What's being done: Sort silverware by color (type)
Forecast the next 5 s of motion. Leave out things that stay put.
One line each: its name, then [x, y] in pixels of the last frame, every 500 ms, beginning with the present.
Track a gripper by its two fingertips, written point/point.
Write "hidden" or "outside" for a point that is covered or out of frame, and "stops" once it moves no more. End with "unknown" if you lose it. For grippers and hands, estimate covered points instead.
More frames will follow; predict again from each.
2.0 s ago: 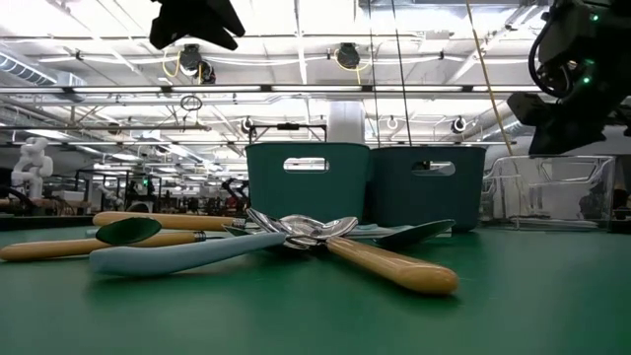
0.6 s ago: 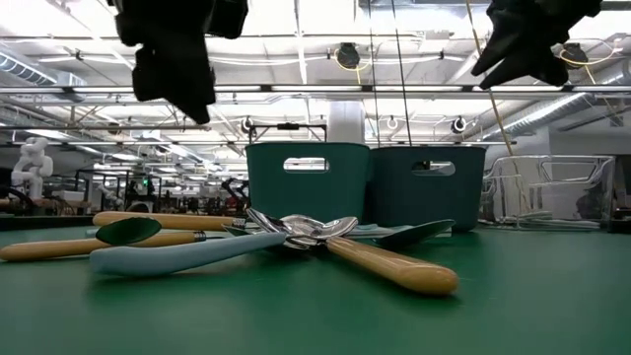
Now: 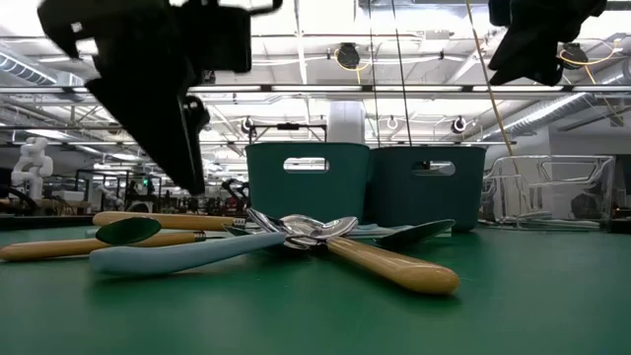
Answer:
wooden-handled spoon: [208, 223] [208, 223] [208, 223] [206, 228] [202, 228] [248, 170] [314, 88] [343, 50] [328, 79] [314, 131] [310, 160]
wooden-handled spoon: [146, 243] [146, 243] [146, 243] [144, 243] [123, 240] [116, 239] stops
blue-handled spoon: [124, 232] [124, 232] [124, 232] [119, 232] [71, 232] [56, 232] stops
robot's left gripper: [201, 194]/[188, 186] [239, 220]/[239, 215] [240, 236]/[236, 239] [243, 235]/[237, 238] [211, 242]/[204, 244] [244, 178]/[242, 177] [330, 90]/[333, 86] [359, 37]/[364, 33] [336, 66]/[340, 64] [318, 135]/[322, 134] [311, 165]/[316, 164]
robot's right gripper: [491, 62]/[492, 76] [502, 55]/[499, 70] [501, 55]/[499, 71] [483, 50]/[484, 66] [468, 38]/[472, 55] [455, 7]/[457, 27] outside/[472, 11] outside/[489, 0] outside/[492, 7] outside/[490, 17] [486, 10]/[488, 27]

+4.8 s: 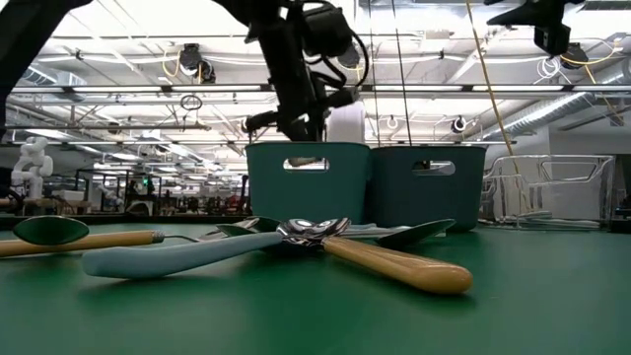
robot's left gripper: [317, 160]/[322, 159] [306, 172]/[311, 172] [306, 188]/[311, 188] [299, 189]/[315, 187] [322, 123]/[337, 118] [344, 81]/[359, 71] [324, 27]/[346, 6] [229, 89]/[255, 67] [163, 101]/[194, 86] [161, 182]/[179, 182] [139, 229]/[155, 238]
robot's right gripper: [487, 5]/[488, 23] [483, 17]/[486, 33] [486, 21]/[487, 35] [497, 8]/[495, 23] [503, 35]/[502, 47] [501, 20]/[505, 39] [461, 16]/[465, 35] [493, 23]/[496, 44] [518, 8]/[520, 31] outside/[547, 13] outside/[557, 19]

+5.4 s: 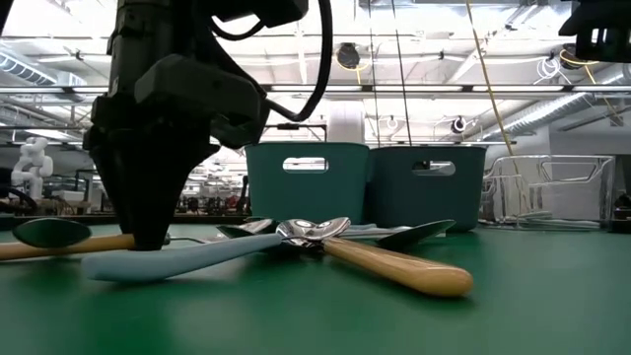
wooden-handled spoon: [121, 242] [204, 192] [288, 116] [332, 68] [347, 49] hidden hidden hidden hidden hidden hidden
blue-handled spoon: [54, 234] [112, 207] [130, 220] [127, 236] stops
robot's left gripper: [141, 269]/[150, 273] [216, 220]/[222, 221] [307, 119]/[316, 116] [350, 47]/[358, 42] [349, 55]/[355, 51] [328, 97]/[334, 95] [322, 161]/[328, 160] [318, 190]/[326, 189] [314, 208]/[325, 209] [309, 160]/[329, 157] [304, 68]/[318, 64]
robot's right gripper: outside/[561, 17] outside/[558, 16] outside/[557, 16] outside/[551, 18] outside/[535, 27] outside/[524, 20] [541, 14]/[530, 31] [529, 21]/[521, 37] [506, 22]/[502, 37] [491, 32]/[493, 48] [465, 110]/[468, 116]

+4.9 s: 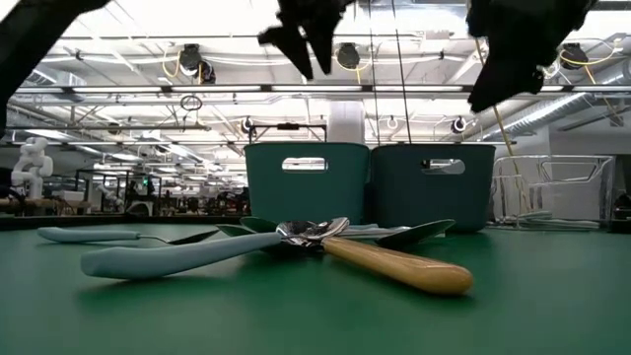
blue-handled spoon: [127, 236] [127, 236] [127, 236] [127, 236] [127, 236] [127, 236] [127, 236] [127, 236] [127, 237] [138, 223] [200, 155]
robot's left gripper: [314, 80]/[330, 74] [301, 49]/[310, 42] [300, 66]/[304, 60] [219, 105]/[221, 93] [187, 117]/[186, 110] [126, 216]/[105, 214] [143, 211]/[111, 212] [150, 232]/[122, 235] [147, 259]/[134, 263] [168, 240]/[166, 240] [232, 159]/[232, 158]
robot's right gripper: [470, 96]/[473, 104] [454, 138]/[458, 141] [460, 113]/[464, 123] [460, 46]/[462, 66] [424, 66]/[427, 86] [410, 46]/[415, 66] [423, 33]/[426, 55] [429, 36]/[431, 58] [428, 36]/[430, 58] [427, 36]/[431, 58] outside/[429, 18]

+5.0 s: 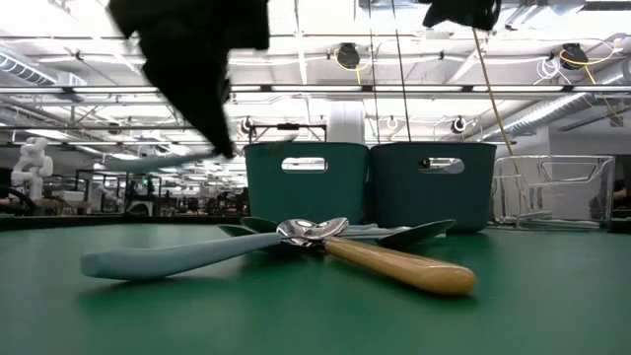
blue-handled spoon: [200, 155] [308, 24] hidden hidden hidden hidden hidden hidden [406, 42] [416, 119] hidden
robot's left gripper: [232, 159]/[232, 158] [333, 22]/[334, 21] outside outside outside outside outside outside outside [300, 19]/[307, 13] [296, 22]/[303, 16]
robot's right gripper: outside/[429, 18] outside outside outside outside outside outside outside/[397, 2] [415, 58]/[417, 61] [431, 135]/[433, 137] [435, 172]/[438, 174]

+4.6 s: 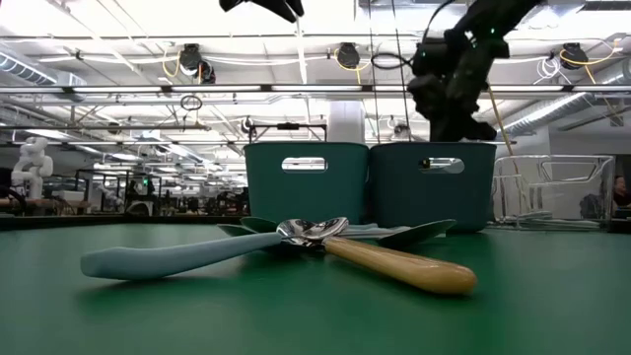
blue-handled spoon: [200, 251] [200, 251] [200, 251] [200, 251] [200, 251] [200, 251] [200, 251] [200, 251] [200, 253] [199, 257] [239, 194]
robot's left gripper: [297, 21]/[304, 15] [296, 22]/[303, 16] [295, 22]/[302, 16] [279, 23]/[287, 16] [272, 9]/[279, 1] [261, 30]/[268, 19] [245, 87]/[260, 73] [184, 124]/[240, 89] [195, 176]/[263, 145] [194, 266]/[266, 263] [242, 268]/[255, 269]
robot's right gripper: [433, 149]/[436, 152] [435, 177]/[440, 179] [435, 181]/[441, 183] [429, 155]/[436, 160] [426, 76]/[432, 84] [435, 46]/[440, 57] [483, 27]/[485, 41] outside outside stops

